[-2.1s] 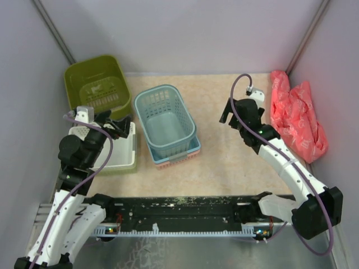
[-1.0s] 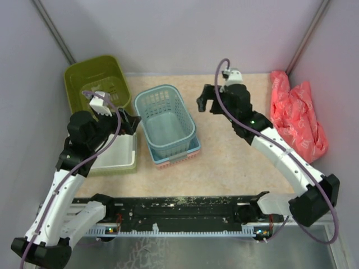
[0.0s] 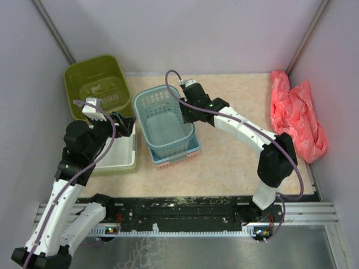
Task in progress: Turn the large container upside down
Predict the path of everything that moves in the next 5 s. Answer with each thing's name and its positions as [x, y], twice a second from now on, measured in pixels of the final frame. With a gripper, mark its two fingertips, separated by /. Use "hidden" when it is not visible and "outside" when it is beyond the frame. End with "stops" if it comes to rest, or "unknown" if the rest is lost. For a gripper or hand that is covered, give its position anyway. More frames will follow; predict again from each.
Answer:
large teal perforated basket: [164, 122] [165, 116] [171, 94] [205, 104] [232, 113] [238, 118] [239, 118] [239, 118] [238, 115] [231, 109] [222, 106]
shallow blue basket: [169, 132] [169, 132] [169, 132] [169, 132] [169, 132] [169, 132] [165, 135] [162, 138] stops
shallow pink basket: [170, 136] [170, 136] [170, 136] [170, 136] [170, 136] [169, 137] [165, 139] [162, 142] stops
robot's left gripper: [116, 116]/[134, 116] [116, 115]/[134, 116] [113, 115]/[131, 116] [119, 116]/[137, 117] [154, 133]/[170, 137] [161, 143]/[176, 146] [154, 149]/[171, 152] [155, 135]/[171, 139] stops
robot's right gripper: [183, 118]/[190, 116] [186, 115]/[187, 115] [194, 93]/[195, 92] [253, 96]/[255, 97] [252, 116]/[258, 118] [244, 111]/[257, 115] [214, 110]/[229, 114] [211, 109]/[222, 113] [208, 108]/[217, 111] [213, 110]/[214, 110] [221, 101]/[221, 101]

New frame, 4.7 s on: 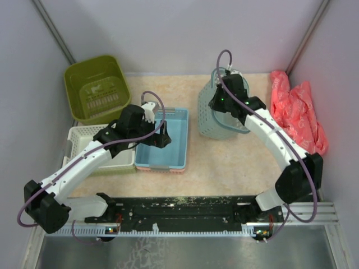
large teal perforated basket: [223, 105] [221, 107] [230, 112] [233, 114] [234, 114] [234, 114] [233, 114] [232, 112] [219, 115] [225, 119] [225, 119]
robot's left gripper: [154, 136]/[171, 140] [155, 136]/[171, 141] [158, 135]/[173, 140] [160, 136]/[175, 141] [194, 123]/[208, 128] [204, 115]/[218, 115] [213, 120]/[223, 119] [214, 110]/[220, 106] [221, 112]/[225, 110] [214, 103]/[220, 106] [161, 99]/[175, 100]
robot's right gripper: [211, 104]/[212, 104] [223, 106]/[224, 107] [238, 109]/[249, 114] [248, 114]/[255, 116] [249, 114]/[252, 115] [247, 115]/[250, 116] [247, 115]/[250, 115] [249, 115]/[251, 117] [238, 130]/[240, 132] [251, 122]/[258, 131] [216, 105]/[227, 106]

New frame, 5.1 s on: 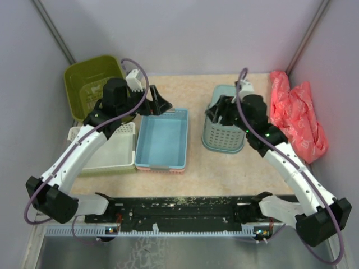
large teal perforated basket: [225, 119] [232, 104] [237, 96] [240, 92] [247, 86] stops
shallow blue basket: [162, 138] [162, 138] [162, 138] [162, 138] [162, 138] [162, 138] [163, 137] [190, 118] [191, 100] [177, 94] [177, 99]
shallow pink basket: [162, 142] [162, 142] [162, 142] [162, 142] [162, 142] [162, 142] [163, 141] [192, 128] [199, 129] [204, 132] [227, 144]
robot's left gripper: [157, 104]/[172, 105] [139, 108]/[157, 110] [141, 115]/[158, 118] [142, 117]/[159, 120] [140, 120]/[157, 124] [162, 136]/[181, 140] [183, 141]/[187, 142] [197, 121]/[197, 121] [194, 98]/[194, 98] [176, 93]/[176, 93] [178, 98]/[178, 98]
robot's right gripper: [207, 110]/[219, 111] [210, 121]/[221, 122] [218, 100]/[230, 103] [213, 95]/[225, 96] [230, 100]/[241, 103] [221, 123]/[237, 127] [243, 123]/[257, 131] [237, 127]/[250, 134] [219, 136]/[230, 142] [212, 138]/[222, 143] [250, 143]/[262, 151]

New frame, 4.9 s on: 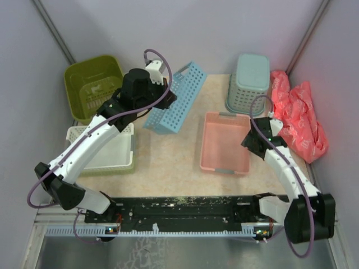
shallow blue basket: [176, 99] [183, 100] [186, 108] [182, 107] [171, 107] [163, 107] stops
shallow pink basket: [226, 143] [230, 146] [231, 146] [231, 146] [231, 146] [228, 145] [212, 135] [186, 123] [188, 137] [204, 143] [205, 143]
robot's left gripper: [176, 97]/[176, 97] [177, 92]/[177, 92] [178, 98]/[178, 98] [161, 96]/[168, 89] [145, 85]/[159, 79] [146, 85]/[163, 83] [135, 102]/[153, 100] [125, 93]/[144, 91] [130, 98]/[149, 96] [136, 99]/[154, 99] [139, 100]/[157, 99]
robot's right gripper: [247, 145]/[258, 152] [253, 132]/[265, 140] [251, 130]/[263, 138] [249, 130]/[261, 138] [220, 135]/[234, 138] [204, 148]/[213, 148] [197, 140]/[197, 140] [180, 123]/[180, 123] [189, 131]/[189, 131] [208, 138]/[208, 138] [225, 138]/[226, 142]

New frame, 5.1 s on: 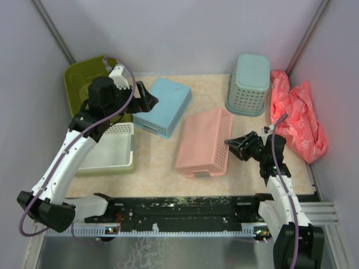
shallow pink basket: [205, 143] [208, 152] [205, 152] [196, 150] [196, 150] [196, 150] [199, 141] [202, 130] [204, 120] [205, 110] [206, 102]
robot's left gripper: [140, 100]/[157, 100] [162, 119]/[176, 120] [177, 137]/[190, 138] [174, 133]/[188, 135] [167, 149]/[181, 151] [160, 156]/[175, 158] [157, 142]/[174, 142] [155, 133]/[173, 132] [150, 127]/[168, 125] [151, 133]/[169, 133] [166, 128]/[183, 128]
robot's right gripper: [225, 141]/[227, 145] [237, 138]/[245, 146] [221, 142]/[230, 148] [213, 113]/[221, 118] [211, 155]/[223, 156] [207, 181]/[221, 181] [205, 153]/[217, 158] [197, 150]/[207, 153] [191, 140]/[198, 142] [195, 131]/[203, 133] [212, 139]/[222, 141]

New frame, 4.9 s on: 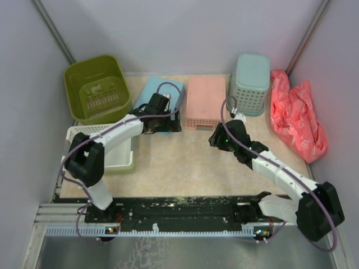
shallow blue basket: [158, 104] [160, 102] [161, 100] stops
shallow pink basket: [206, 103] [206, 99] [206, 95] [206, 92] stops
shallow white basket: [99, 147] [99, 147] [99, 147] [99, 147] [99, 147] [99, 147] [104, 139] [123, 110] [185, 121] [225, 134] [234, 145]
robot's left gripper: [163, 129]/[180, 129] [182, 116]/[196, 119] [164, 105]/[179, 111] [155, 130]/[171, 134] [129, 132]/[148, 131] [129, 147]/[137, 146] [132, 133]/[133, 133] [139, 113]/[139, 113] [193, 127]/[193, 127] [218, 130]/[218, 129] [224, 138]/[222, 133]
robot's right gripper: [210, 139]/[219, 142] [211, 141]/[222, 143] [202, 127]/[213, 131] [203, 113]/[213, 116] [218, 139]/[229, 143] [218, 141]/[228, 145] [219, 139]/[230, 142] [226, 126]/[239, 129] [271, 102]/[287, 111] [282, 105]/[299, 115] [277, 108]/[293, 117]

